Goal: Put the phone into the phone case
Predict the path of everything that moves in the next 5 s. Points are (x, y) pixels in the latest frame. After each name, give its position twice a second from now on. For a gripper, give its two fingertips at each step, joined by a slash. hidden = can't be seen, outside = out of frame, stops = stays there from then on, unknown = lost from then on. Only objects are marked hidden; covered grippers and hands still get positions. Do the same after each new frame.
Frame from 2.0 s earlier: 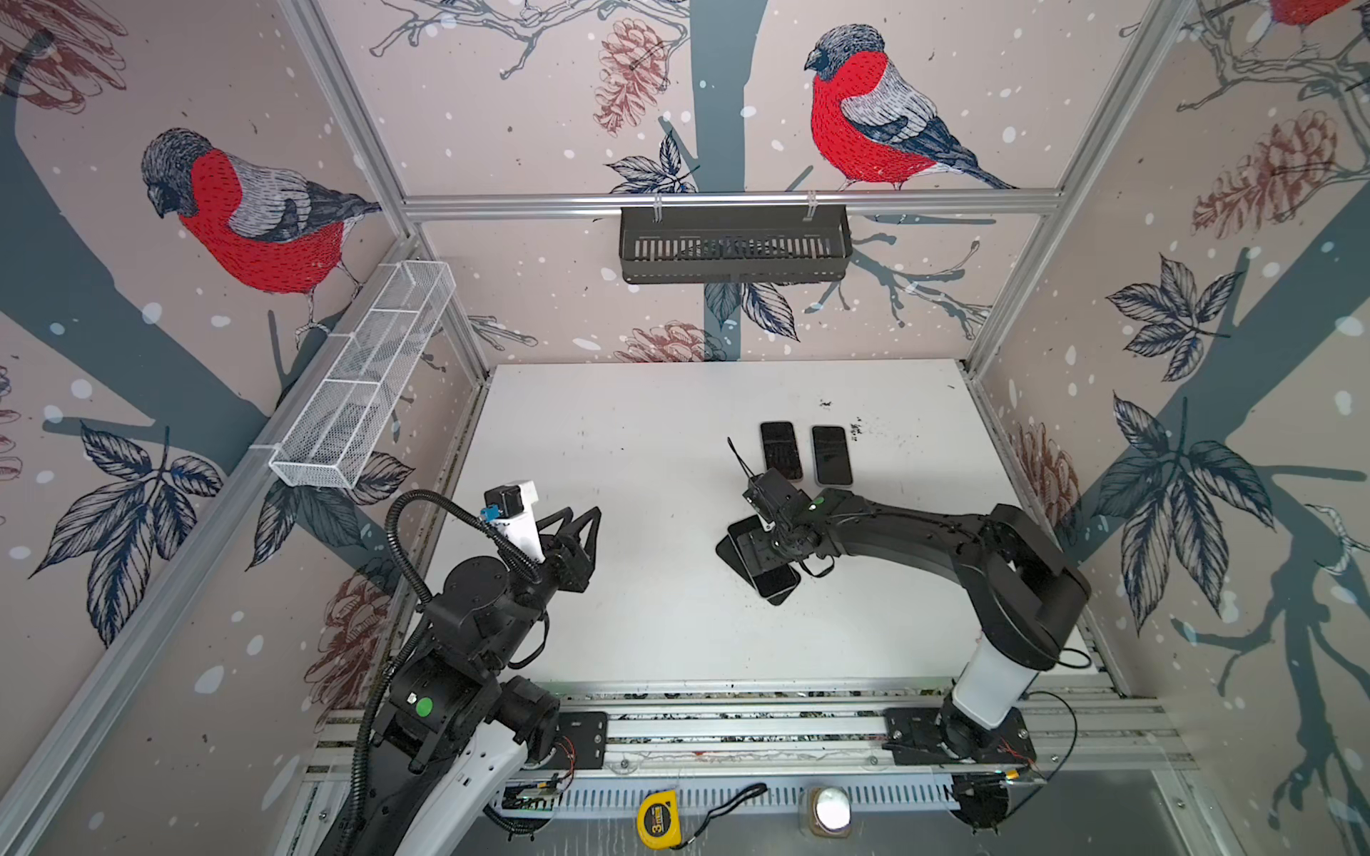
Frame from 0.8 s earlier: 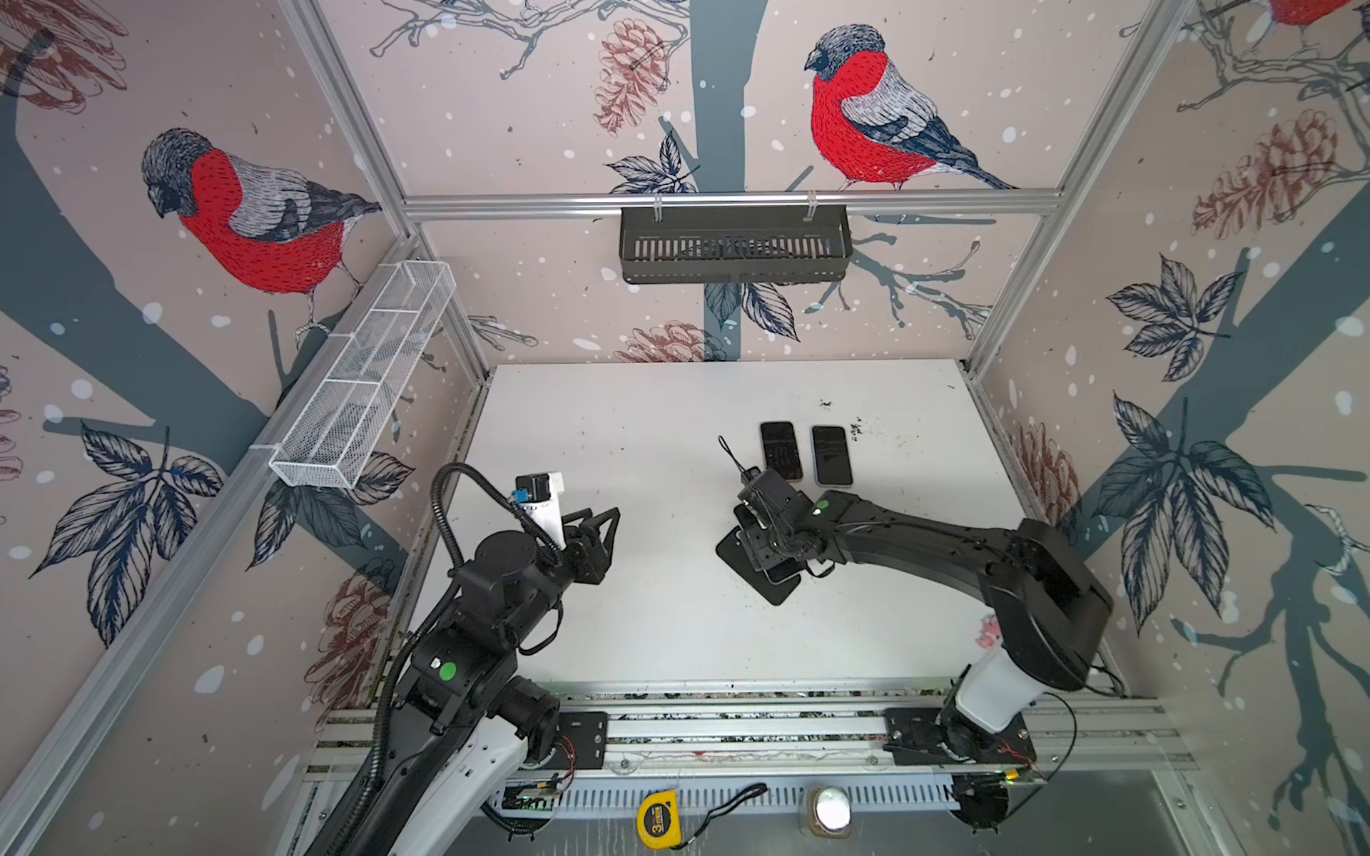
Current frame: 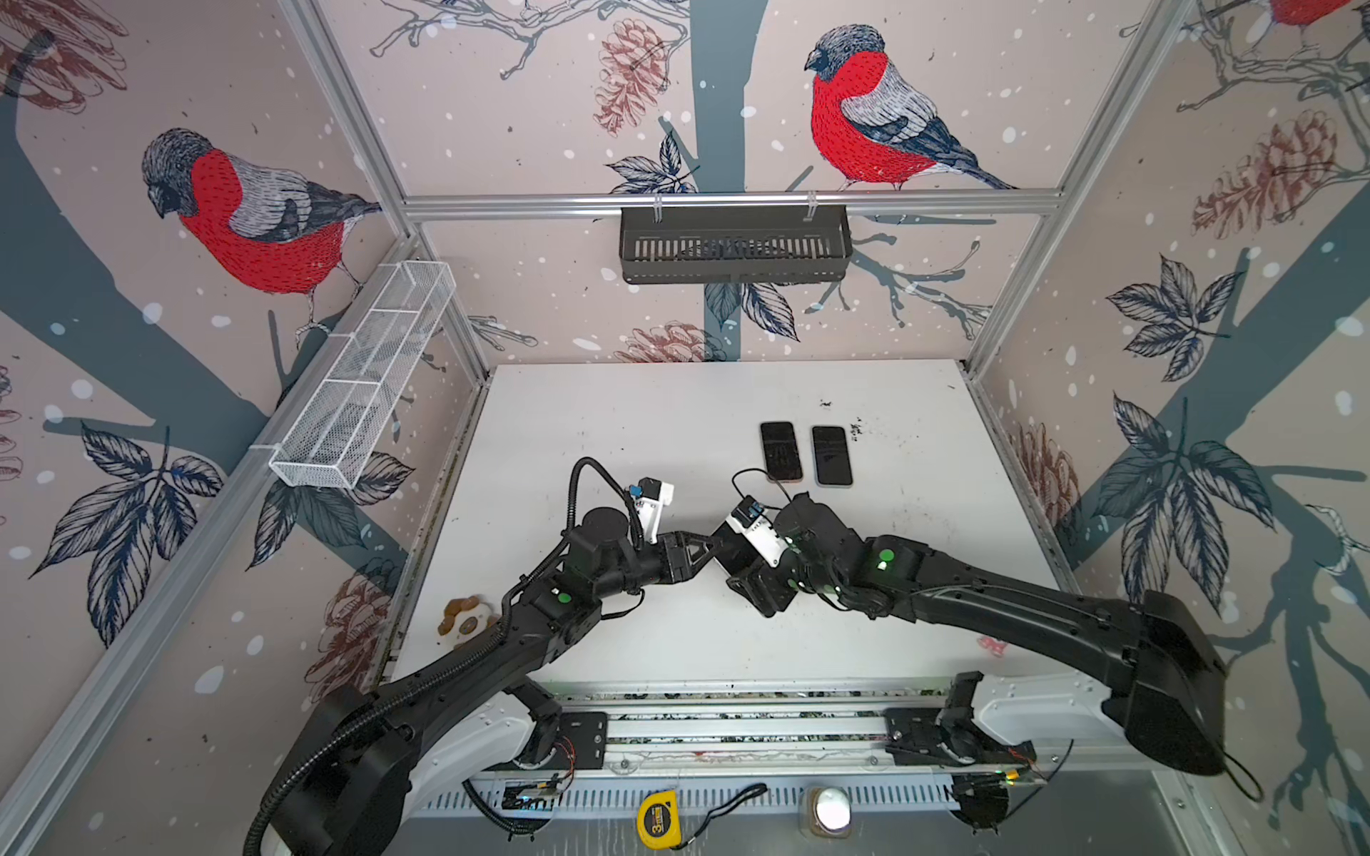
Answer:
white phone with black screen: (745, 556) (740, 557) (738, 553) (736, 528) (739, 516) (761, 551) (773, 555) (771, 556) (765, 555) (786, 533) (814, 506)
robot's left gripper: (709, 545)/(722, 544) (720, 543)/(726, 542) (723, 540)/(725, 540) (719, 498)/(722, 499) (733, 494)/(737, 497) (758, 528)/(761, 533) (780, 538)/(782, 543) (790, 559)/(792, 564) (796, 568)/(797, 573) (796, 568)/(798, 583) (780, 576)/(792, 599)
robot's right gripper: (730, 581)/(755, 551) (723, 583)/(748, 551) (722, 580)/(757, 535) (790, 505)/(828, 487) (798, 502)/(815, 508) (777, 510)/(784, 532) (767, 518)/(768, 545) (768, 516)/(767, 541) (764, 527)/(764, 543) (764, 529)/(764, 533) (797, 489)/(796, 491)

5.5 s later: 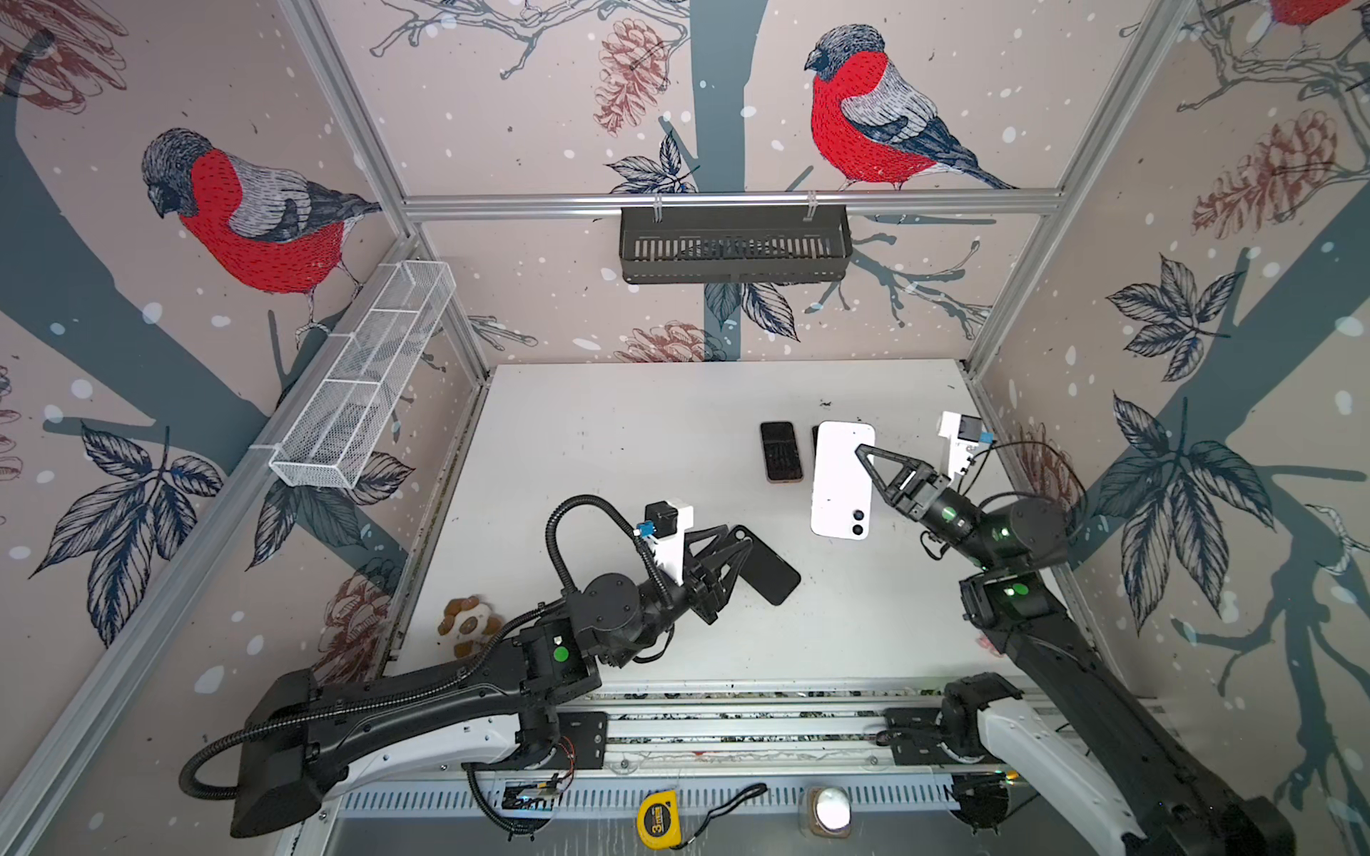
white phone with black screen: (841, 479) (839, 474) (837, 470) (807, 448) (769, 421) (732, 475) (737, 493) (732, 483) (726, 463) (737, 456) (739, 461)
robot's left gripper: (729, 528)/(749, 543) (770, 526)/(778, 542) (783, 518)/(789, 533) (789, 521)/(792, 527) (755, 472)/(756, 474) (698, 492)/(701, 494) (709, 519)/(712, 520) (686, 492)/(689, 493) (696, 491)/(697, 491) (702, 482)/(703, 481) (705, 485)/(706, 484)
robot's right gripper: (859, 447)/(859, 447) (863, 442)/(861, 440) (864, 441)/(862, 439) (846, 451)/(844, 449) (873, 458)/(867, 436) (806, 508)/(824, 493) (798, 508)/(809, 496) (793, 497)/(804, 488) (788, 523)/(802, 494) (801, 449)/(808, 439) (775, 432)/(769, 433)

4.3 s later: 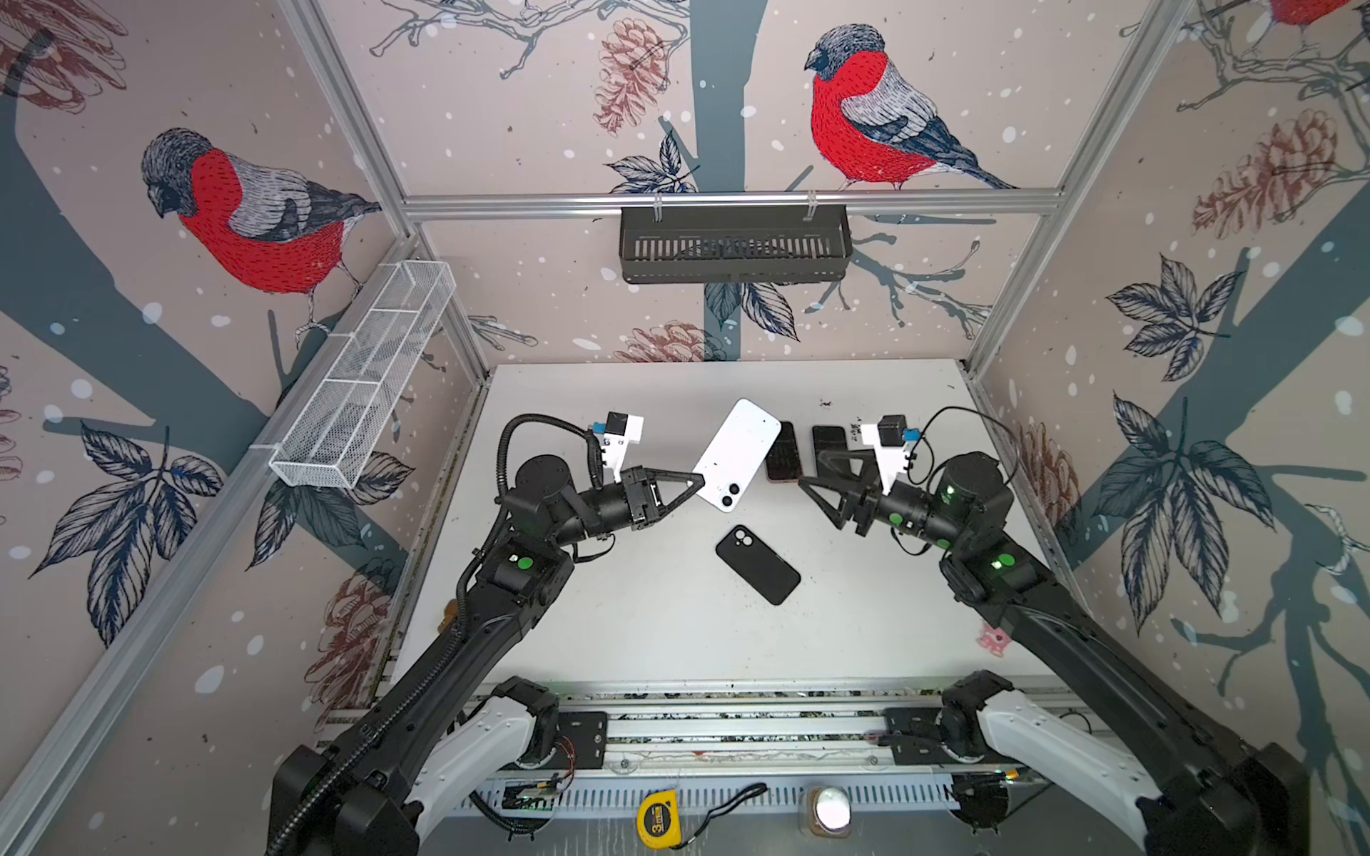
white phone with black screen: (736, 454) (739, 460) (740, 463) (743, 465) (765, 458) (787, 466) (783, 493) (766, 502) (760, 502) (753, 470) (751, 467)
robot's left gripper: (701, 481)/(702, 480) (705, 484)/(705, 484) (705, 485)/(706, 484) (707, 487)/(708, 487) (691, 453)/(707, 460) (720, 502)/(738, 524) (728, 527)/(741, 558) (743, 535)/(748, 554) (742, 527)/(743, 528) (730, 476)/(735, 481) (710, 483)/(712, 484)
robot's right gripper: (800, 480)/(819, 456) (786, 435)/(780, 434) (789, 417)/(789, 413) (762, 431)/(765, 431) (782, 426)/(782, 427) (812, 439)/(813, 440) (803, 451)/(804, 453) (785, 465)/(786, 467) (781, 468)/(783, 473) (845, 434)/(852, 442) (832, 466)/(830, 460)

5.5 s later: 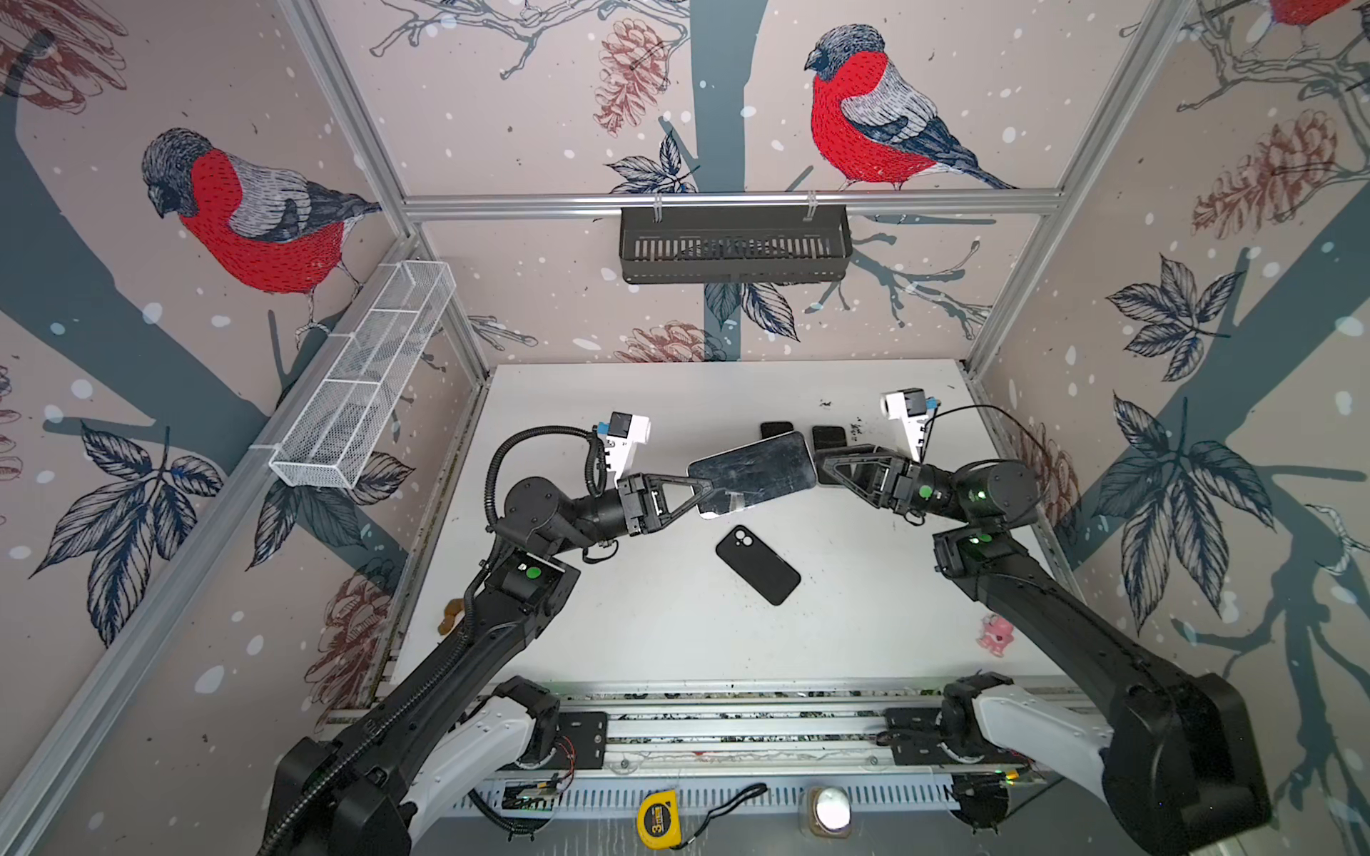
white phone with black screen: (751, 473) (753, 473) (752, 476) (783, 463) (818, 495) (817, 535) (823, 541) (827, 548) (805, 557) (778, 559) (769, 562)
robot's left gripper: (711, 485)/(711, 484) (712, 486)/(711, 485) (713, 486)/(712, 485) (704, 467)/(711, 470) (688, 515)/(703, 518) (700, 530)/(715, 534) (717, 532)/(731, 536) (723, 539)/(727, 541) (711, 552)/(712, 552) stops
robot's right gripper: (825, 462)/(816, 455) (823, 459)/(809, 455) (789, 460)/(786, 458) (804, 460)/(803, 459) (854, 501)/(856, 502) (845, 542)/(845, 540) (851, 545)/(853, 544) (851, 549)/(853, 550) (830, 554)/(831, 554) (798, 549)/(800, 550) (790, 556)/(793, 558)

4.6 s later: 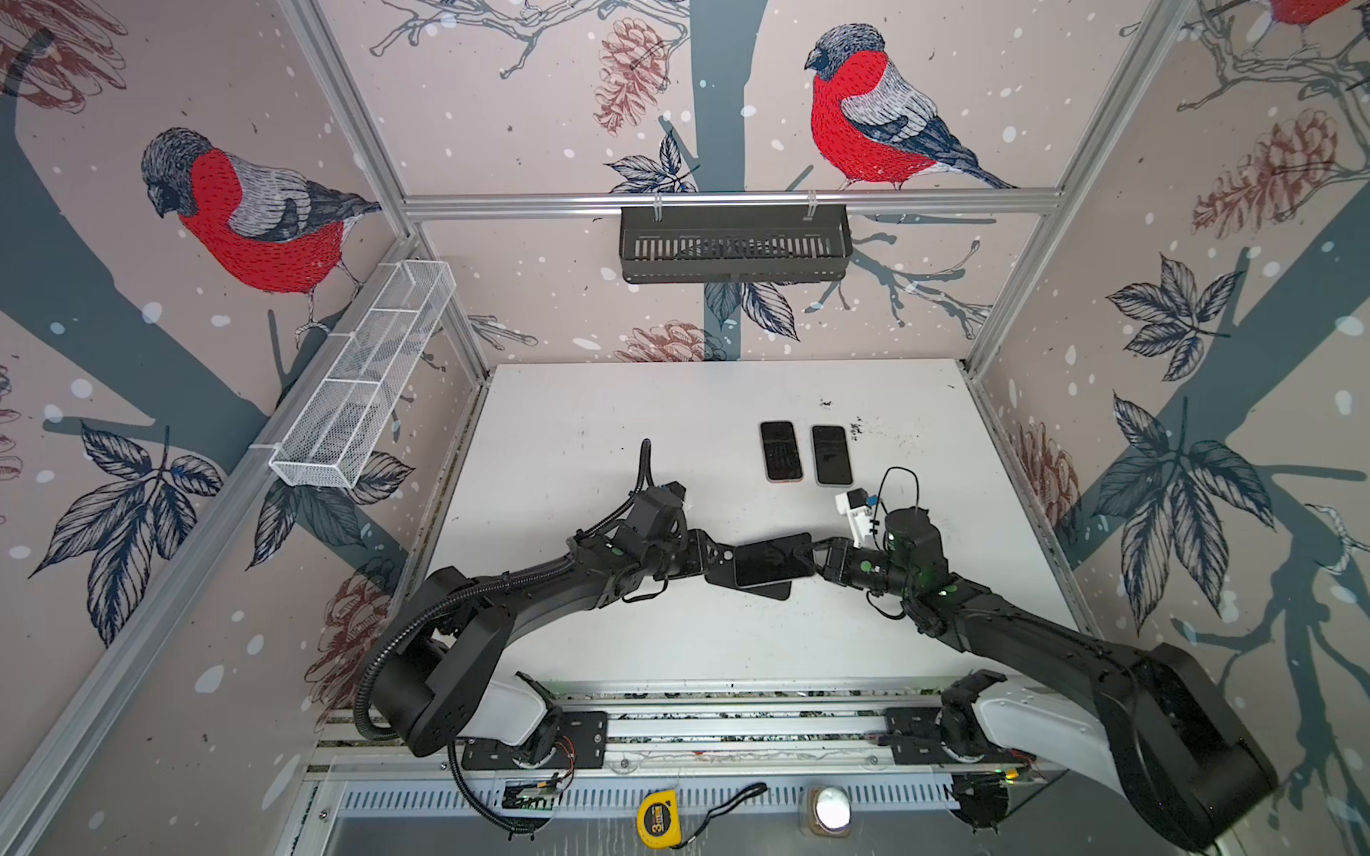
robot's right gripper: (795, 552)/(797, 553) (789, 556)/(791, 558) (790, 549)/(792, 551) (787, 548)/(789, 550) (784, 551)/(786, 552) (781, 550)/(783, 551) (786, 564)/(793, 570) (790, 551)/(804, 558) (800, 557)/(812, 562) (803, 567)/(814, 571) (801, 574)/(811, 578)

